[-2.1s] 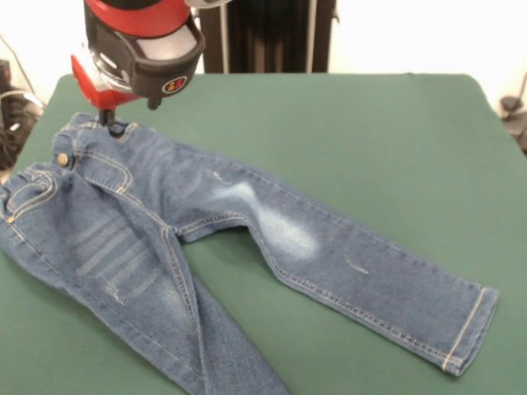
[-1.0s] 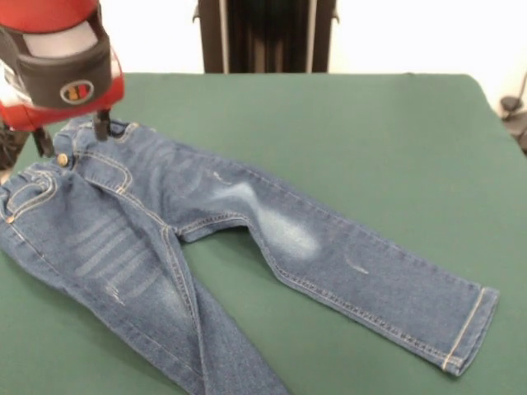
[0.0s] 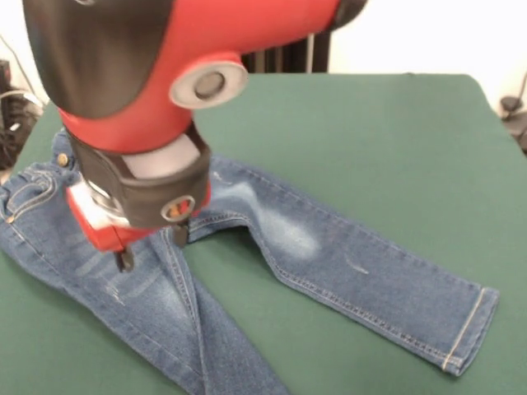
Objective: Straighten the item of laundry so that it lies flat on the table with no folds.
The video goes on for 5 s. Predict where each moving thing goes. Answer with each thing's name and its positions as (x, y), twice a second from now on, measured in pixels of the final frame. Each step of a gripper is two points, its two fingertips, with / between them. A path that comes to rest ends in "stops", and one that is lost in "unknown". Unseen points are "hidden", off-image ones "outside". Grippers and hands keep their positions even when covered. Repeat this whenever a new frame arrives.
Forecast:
gripper: (127, 262)/(167, 244) (160, 303)/(200, 284) (170, 336)/(211, 317) (191, 358)/(230, 339) (207, 365)/(244, 346) (196, 369)/(233, 350) (163, 364)/(203, 346) (157, 364)/(198, 345) (158, 364)/(199, 345) (162, 364)/(202, 346) (170, 365)/(209, 347)

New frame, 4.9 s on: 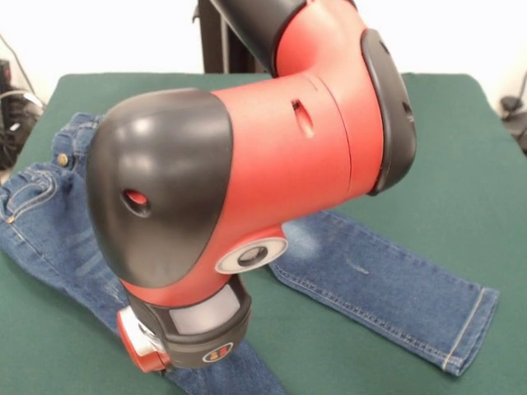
gripper: (169, 365)/(208, 347) (179, 369)/(216, 351) (179, 372)/(216, 354) (178, 373)/(216, 355) (200, 365)/(200, 365) (200, 365)/(200, 365) (200, 365)/(200, 365) (182, 375)/(219, 357) stops

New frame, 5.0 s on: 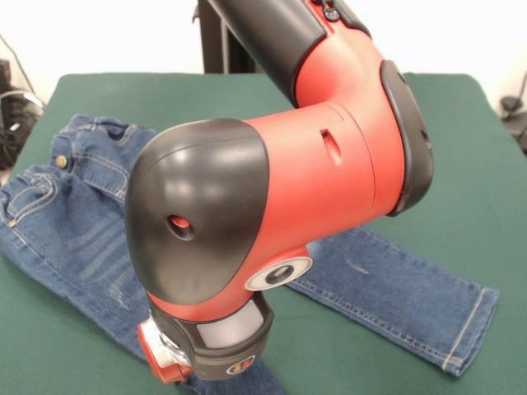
gripper: (182, 375)/(219, 357) (182, 375)/(219, 357) (186, 369)/(222, 351) (192, 364)/(220, 350) (206, 357)/(206, 357) (206, 357)/(206, 357) (189, 366)/(226, 348) (192, 366)/(229, 348) (189, 355)/(226, 337) (197, 343)/(197, 343) (192, 341)/(192, 341)

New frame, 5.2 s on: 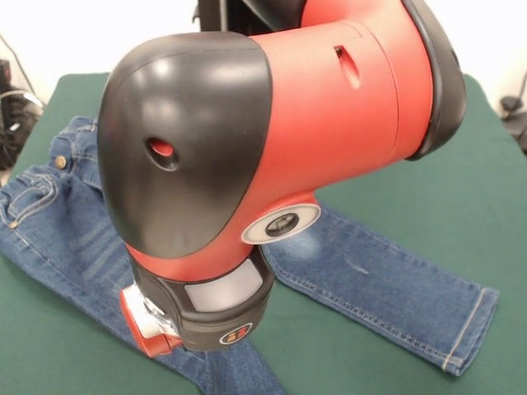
gripper: (192, 341)/(192, 341) (196, 342)/(196, 342) (175, 352)/(215, 333) (177, 352)/(218, 333) (184, 353)/(223, 334) (196, 355)/(232, 336) (214, 348)/(214, 348) (214, 348)/(214, 348) (209, 353)/(209, 353) (232, 359)/(232, 359) (232, 361)/(232, 361)

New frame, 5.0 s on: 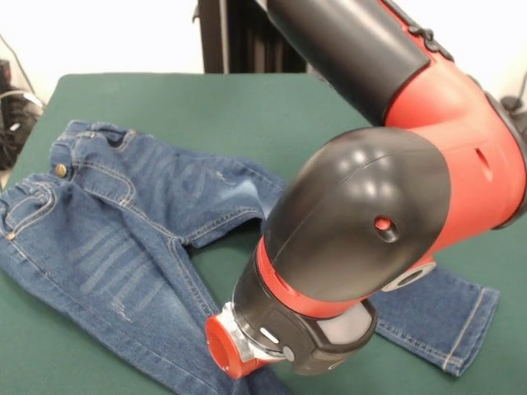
blue denim jeans: (211, 266) (211, 266) (211, 266) (212, 268) (214, 270) (215, 272) (217, 273) (221, 276) stops
gripper: (232, 361)/(232, 361) (232, 362)/(232, 362) (235, 362)/(235, 362) (242, 358)/(242, 358) (264, 356)/(264, 356) (273, 354)/(273, 354) (291, 342)/(291, 342) (314, 330)/(314, 330) (315, 330)/(315, 330) (312, 339)/(312, 339) (312, 340)/(312, 340)

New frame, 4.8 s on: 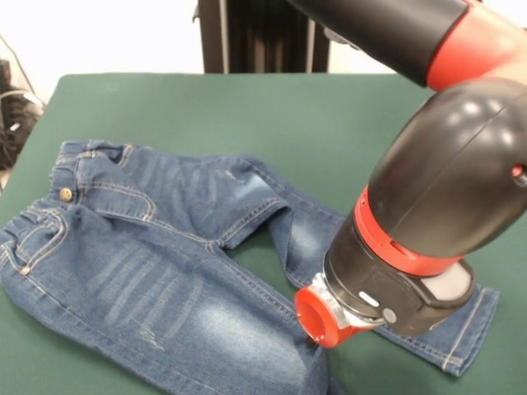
gripper: (312, 340)/(312, 340) (311, 341)/(311, 341) (296, 353)/(322, 337) (294, 353)/(323, 336) (297, 302)/(327, 282) (235, 243)/(272, 222) (226, 226)/(265, 206) (243, 228)/(279, 207) (227, 225)/(261, 204) (177, 205)/(214, 186) (147, 199)/(185, 181)

